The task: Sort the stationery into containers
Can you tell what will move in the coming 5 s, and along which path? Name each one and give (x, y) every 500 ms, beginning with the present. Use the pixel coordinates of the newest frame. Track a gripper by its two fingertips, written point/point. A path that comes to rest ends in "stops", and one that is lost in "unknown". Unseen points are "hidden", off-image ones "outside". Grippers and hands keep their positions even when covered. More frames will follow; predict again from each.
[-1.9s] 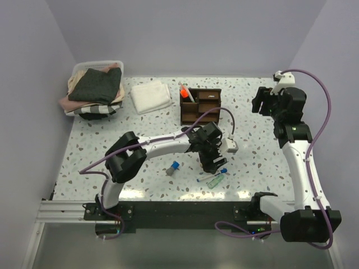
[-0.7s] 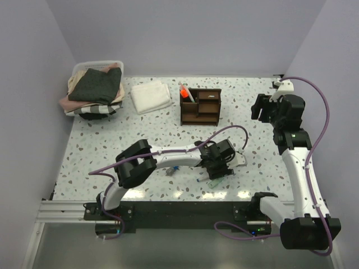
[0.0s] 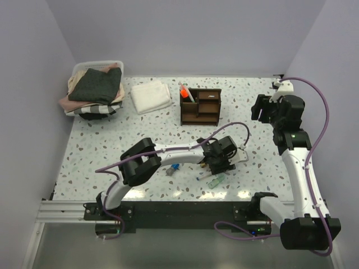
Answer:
white pen with blue cap: (211, 174) (210, 171) (208, 167) (196, 116) (188, 76) (192, 80) (194, 86) (196, 92) (195, 91) stops
robot's left gripper: (217, 161)/(220, 172) (220, 162)/(223, 172) (223, 167)/(223, 168) (213, 87)/(213, 88) (193, 64)/(193, 64) (196, 68)/(196, 68) (199, 74)/(199, 75) (194, 81)/(197, 85) (181, 71)/(185, 77) (187, 61)/(192, 68) (196, 72)/(200, 79)
robot's right gripper: (252, 107)/(266, 108) (253, 108)/(267, 108) (260, 101)/(275, 101) (260, 96)/(274, 97) (257, 87)/(271, 86) (257, 87)/(271, 85) (256, 88)/(269, 85) (255, 93)/(268, 90) (254, 92)/(267, 90) (253, 96)/(266, 94) (253, 99)/(266, 97)

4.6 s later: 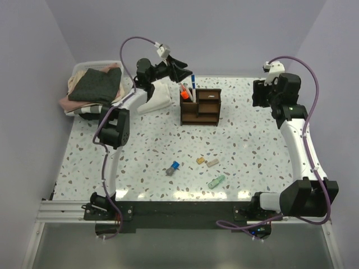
white pen with blue cap: (194, 91) (192, 93) (190, 96) (186, 95) (187, 95) (188, 95) (188, 95) (188, 95) (189, 98) (190, 102) (190, 104)
brown wooden desk organizer: (200, 106) (200, 106) (199, 106) (195, 103) (193, 103) (193, 103) (193, 103) (193, 103) (194, 107) (194, 110) (194, 110)
robot's left gripper: (188, 65)/(193, 72) (198, 74)/(201, 79) (196, 78)/(197, 79) (187, 78)/(189, 82) (185, 65)/(189, 73) (162, 69)/(165, 71) (145, 86)/(153, 90) (139, 93)/(149, 98) (135, 97)/(146, 102) (133, 107)/(145, 113) (133, 108)/(145, 113)
robot's right gripper: (253, 96)/(266, 94) (252, 100)/(265, 98) (252, 102)/(265, 100) (251, 102)/(264, 100) (250, 102)/(262, 100) (241, 98)/(252, 96) (211, 100)/(218, 98) (209, 91)/(212, 90) (211, 95)/(212, 94) (209, 101)/(215, 99) (208, 104)/(215, 103)

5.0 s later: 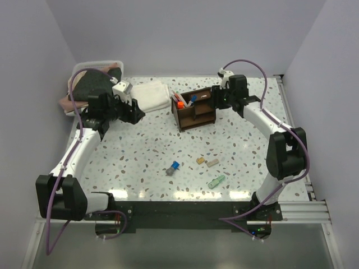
white pen with blue cap: (190, 104) (190, 104) (190, 104) (189, 104) (184, 105) stops
robot's left gripper: (133, 108)/(145, 113) (134, 110)/(145, 116) (134, 110)/(145, 116) (133, 112)/(144, 118) (136, 117)/(148, 126) (160, 141)/(167, 154) (174, 149)/(181, 163) (173, 153)/(180, 164) (167, 160)/(175, 171) (166, 164)/(173, 174) (172, 175)/(174, 178)
robot's right gripper: (208, 104)/(215, 103) (209, 108)/(214, 108) (221, 98)/(221, 98) (217, 101)/(217, 101) (209, 109)/(209, 109) (218, 113)/(225, 112) (231, 116)/(240, 116) (233, 119)/(242, 119) stops

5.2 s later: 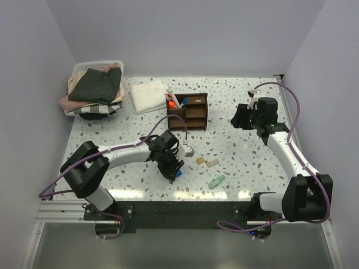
small grey bottle with blue cap: (175, 177) (188, 140) (193, 136) (194, 135) (193, 134) (192, 131) (201, 113) (202, 109) stops
robot's left gripper: (172, 175)/(174, 179) (188, 141)/(189, 145) (193, 136)/(194, 141) (193, 136)/(194, 140) (194, 135)/(194, 139) (193, 130)/(194, 137) (165, 111)/(171, 120) (156, 112)/(163, 121) stops
robot's right gripper: (231, 121)/(240, 121) (210, 125)/(212, 124) (200, 129)/(201, 128) (199, 134)/(201, 132) (197, 133)/(198, 131) (197, 129)/(198, 127) (204, 112)/(206, 109) (201, 108)/(203, 105) (199, 109)/(202, 105) (199, 109)/(202, 105) (198, 108)/(204, 100)

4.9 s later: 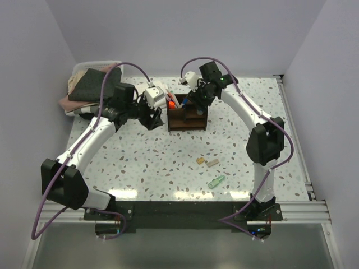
pale green highlighter: (216, 181) (216, 181) (216, 181) (216, 181) hidden hidden hidden hidden (200, 129) (202, 128) (204, 127)
robot's left gripper: (156, 113)/(163, 123) (140, 107)/(152, 117) (123, 111)/(139, 119) (134, 125)/(147, 135) (148, 139)/(158, 151) (149, 139)/(158, 150) (149, 139)/(159, 150) (151, 134)/(160, 146) (152, 134)/(161, 145) (153, 131)/(162, 142) (153, 131)/(162, 141)
robot's right gripper: (198, 109)/(204, 101) (204, 109)/(211, 99) (218, 163)/(219, 152) (218, 174)/(215, 168) (223, 184)/(220, 179) (221, 184)/(218, 178) (218, 180)/(218, 179) (198, 143)/(199, 143) (198, 133)/(198, 134) (202, 129)/(202, 129) (203, 130)/(204, 131)

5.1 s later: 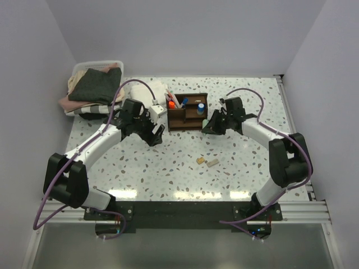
pale green highlighter: (205, 127) (201, 127) (200, 125) (200, 127) (200, 134) (199, 140) (199, 140) hidden hidden hidden (202, 138)
robot's left gripper: (153, 130)/(162, 141) (151, 131)/(161, 142) (152, 132)/(161, 142) (152, 135)/(161, 146) (165, 153)/(166, 156) (183, 156)/(183, 156) (178, 142)/(182, 150) (169, 144)/(174, 152) stops
robot's right gripper: (203, 132)/(204, 132) (200, 132)/(201, 132) (200, 128)/(201, 129) (198, 125)/(202, 126) (199, 125)/(203, 126) (202, 124)/(204, 124) (201, 150)/(207, 148) (199, 144)/(206, 141) (197, 144)/(205, 142) (200, 145)/(206, 142) (200, 143)/(201, 143)

